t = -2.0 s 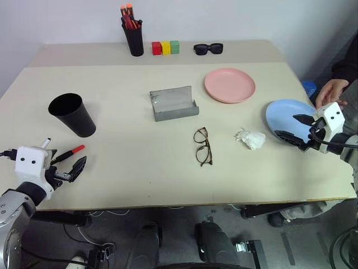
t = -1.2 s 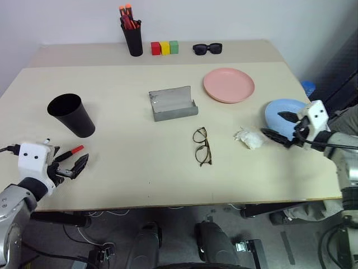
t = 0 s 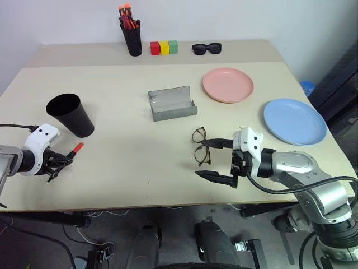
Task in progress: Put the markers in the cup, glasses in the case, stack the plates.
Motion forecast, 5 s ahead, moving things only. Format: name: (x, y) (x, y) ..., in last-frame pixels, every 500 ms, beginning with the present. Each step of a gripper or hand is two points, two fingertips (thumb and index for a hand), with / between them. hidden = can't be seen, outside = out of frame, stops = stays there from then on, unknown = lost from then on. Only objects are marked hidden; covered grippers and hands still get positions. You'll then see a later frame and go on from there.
black marker with red cap: (70, 156) (103, 111) (51, 64) (61, 87) (78, 109) (79, 114) (79, 114) (85, 112) (84, 112) (84, 114) (82, 115)
white marker with black cap: hidden hidden hidden hidden (37, 154) (37, 154) (32, 156) hidden (34, 62) hidden hidden
left gripper: (69, 158)/(73, 161) (101, 110)/(105, 113) (49, 65)/(57, 66) (22, 88)/(41, 86) (4, 131)/(23, 128) (20, 150)/(48, 157) (29, 154)/(34, 154) (0, 43)/(1, 44) (32, 68)/(39, 67) (37, 86)/(64, 79) (126, 85)/(156, 92)
right gripper: (200, 142)/(195, 172) (196, 129)/(189, 158) (190, 112)/(179, 139) (188, 109)/(177, 137) (188, 110)/(176, 139) (186, 122)/(181, 153) (189, 122)/(182, 152) (185, 115)/(175, 142) (188, 109)/(176, 136) (187, 109)/(175, 136) (205, 106)/(193, 132)

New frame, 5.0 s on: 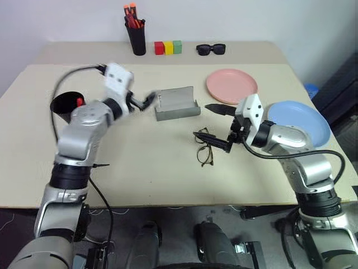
gray glasses case: (176, 104) (175, 104) (171, 105) (159, 131) (156, 140) (157, 140) (157, 140) (157, 140) (156, 140) (156, 140) (156, 143)
tortoiseshell eyeglasses: (205, 147) (204, 146) (203, 146) (204, 146) (202, 146) (201, 147) (175, 134) (160, 132) (158, 137) (156, 142) (156, 145)
left gripper: (126, 85)/(156, 92) (161, 108)/(175, 123) (171, 119)/(174, 122) (148, 146)/(151, 149) (159, 133)/(161, 151) (131, 145)/(140, 163) (113, 152)/(127, 166) (113, 148)/(126, 158) (130, 130)/(138, 136) (147, 112)/(151, 115) (156, 120)/(158, 122)
right gripper: (205, 106)/(193, 132) (224, 123)/(213, 150) (225, 126)/(214, 152) (220, 128)/(206, 144) (214, 137)/(198, 145) (201, 138)/(199, 141) (174, 128)/(172, 132) (167, 126)/(165, 132) (183, 128)/(180, 140) (200, 130)/(195, 147) (217, 123)/(209, 141)

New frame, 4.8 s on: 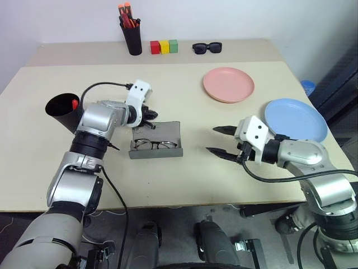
gray glasses case: (156, 140) (156, 148) (156, 151) (155, 151) stops
left gripper: (156, 113)/(158, 115) (155, 130)/(157, 132) (149, 137)/(151, 140) (153, 140)/(154, 142) (160, 138)/(161, 140) (160, 138)/(162, 141) (158, 142)/(159, 144) stops
right gripper: (213, 129)/(206, 148) (223, 115)/(214, 131) (233, 99)/(224, 114) (237, 97)/(231, 104) (237, 92)/(230, 107) (235, 91)/(229, 106) (232, 97)/(229, 101) (232, 96)/(228, 102) (231, 89)/(223, 106) stops

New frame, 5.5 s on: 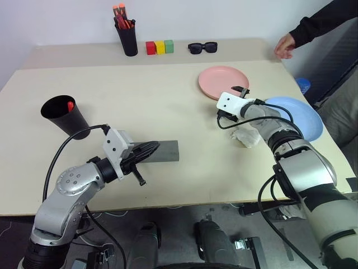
black marker with red cap: (74, 118) (74, 118) (74, 118) (74, 118) (74, 118) (76, 118) (76, 118) (79, 117) stops
pink plate: (224, 83) (224, 83) (224, 84) (226, 87) (229, 88) (249, 69) (282, 97) (293, 115) (295, 118) stops
crumpled white tissue: (246, 137) (246, 137) (246, 137) (246, 137) (246, 137) (247, 137) (248, 137) (250, 138) (252, 138) (267, 125) (290, 105)
left gripper: (159, 142)/(161, 144) (159, 142)/(161, 144) (159, 142)/(161, 144) (159, 142)/(161, 144) (159, 142)/(161, 144) (158, 140)/(159, 142) (166, 138)/(167, 140) (168, 138)/(169, 140) stops
right gripper: (231, 88)/(222, 107) (231, 88)/(222, 107) (232, 88)/(222, 107) (231, 90)/(224, 107) (232, 96)/(228, 106) (252, 91)/(250, 94) (287, 114)/(285, 118) (277, 110)/(265, 129) (264, 122)/(253, 141) (273, 120)/(267, 132) (296, 104)/(295, 107)
human hand: (276, 53)/(276, 57) (252, 50)/(246, 61) (254, 52)/(250, 64) outside outside outside outside outside outside outside outside

